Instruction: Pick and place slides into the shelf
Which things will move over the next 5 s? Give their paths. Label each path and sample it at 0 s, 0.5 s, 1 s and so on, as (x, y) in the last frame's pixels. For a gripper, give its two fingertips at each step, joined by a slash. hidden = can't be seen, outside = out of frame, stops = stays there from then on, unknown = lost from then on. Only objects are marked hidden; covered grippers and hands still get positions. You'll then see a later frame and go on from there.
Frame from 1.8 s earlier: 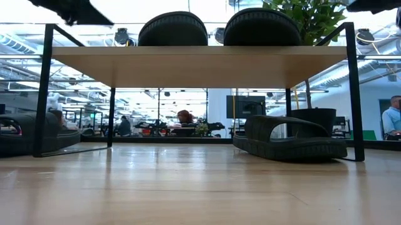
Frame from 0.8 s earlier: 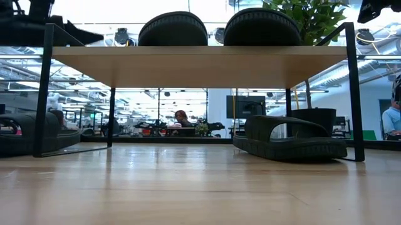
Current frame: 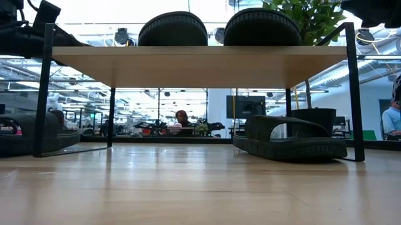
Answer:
robot's left gripper: (105, 52)/(105, 52) (105, 52)/(105, 52) (106, 58)/(106, 58) (90, 46)/(90, 46) (85, 52)/(86, 52) (97, 28)/(97, 28) outside outside (98, 4)/(98, 4) outside (61, 49)/(61, 49)
robot's right gripper: (343, 7)/(343, 7) (342, 11)/(342, 11) (342, 10)/(342, 10) (342, 10)/(342, 10) (343, 11)/(343, 11) (343, 11)/(343, 11) (343, 11)/(343, 11) (343, 11)/(343, 11) (343, 9)/(343, 9) (345, 2)/(345, 2) outside

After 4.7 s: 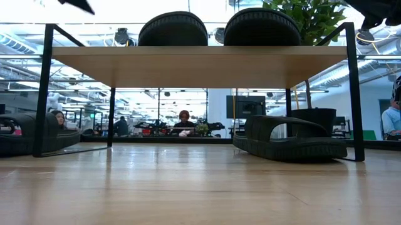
black slide sandal: (33, 135) (33, 135) (33, 135) (33, 135) (33, 135) (33, 135) (33, 135) (32, 135) (31, 134) (31, 132) (33, 122)
wooden shelf with black frame: (200, 75) (200, 75) (200, 75) (200, 75) (200, 75) (200, 75) (201, 75) (203, 75) (205, 74) stops
robot's left gripper: (97, 16)/(97, 16) (55, 62)/(55, 62) (43, 78)/(37, 71) (29, 94)/(22, 76) (31, 98)/(29, 85) (42, 97)/(33, 80) (54, 103)/(41, 84) (35, 115)/(21, 95) (21, 131)/(13, 113) (12, 123)/(12, 122) (35, 104)/(35, 104)

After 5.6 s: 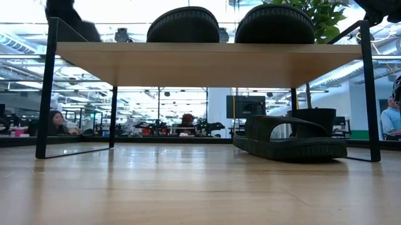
black slide sandal: (73, 31) (100, 2) hidden hidden hidden hidden (61, 7) (66, 45) (57, 130) (61, 139) (65, 145)
robot's left gripper: (75, 29)/(75, 29) outside outside outside outside outside outside outside outside (20, 113)/(20, 113) (53, 122)/(53, 122)

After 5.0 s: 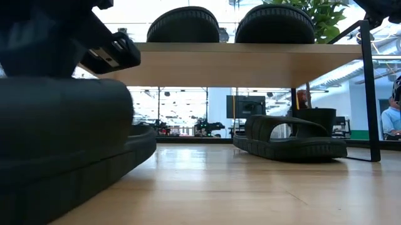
black slide sandal: (65, 145) (66, 146) (66, 146) (57, 140) (51, 136) stops
robot's left gripper: (53, 122)/(53, 122) (57, 120)/(57, 120) (50, 105)/(50, 105) (36, 99)/(5, 90) (54, 50)/(23, 36) outside outside outside outside outside outside

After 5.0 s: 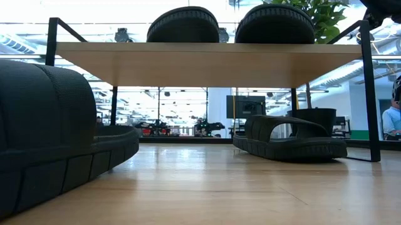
black slide sandal: (51, 136) (51, 136) (61, 131) (70, 113) (78, 95) (86, 76) (112, 90) (118, 110) (123, 119) (121, 128) (120, 136)
robot's left gripper: outside outside (47, 56)/outside (78, 101)/(21, 138) (59, 94)/(58, 95) (103, 69)/(103, 69) (136, 83)/(136, 83) (135, 111)/(135, 111) (137, 117)/(137, 120) (136, 120)/(133, 138) (129, 99)/(120, 116)

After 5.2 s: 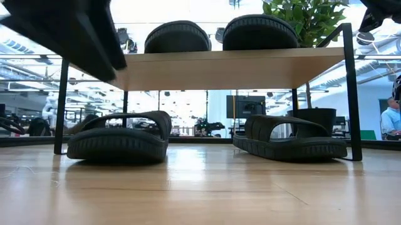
robot's left gripper: (122, 69)/(111, 82) (50, 86)/(48, 86) (72, 146)/(71, 147) (85, 162)/(85, 162) (56, 160)/(54, 161) outside outside outside outside (107, 22)/(107, 22) (98, 49)/(98, 49)

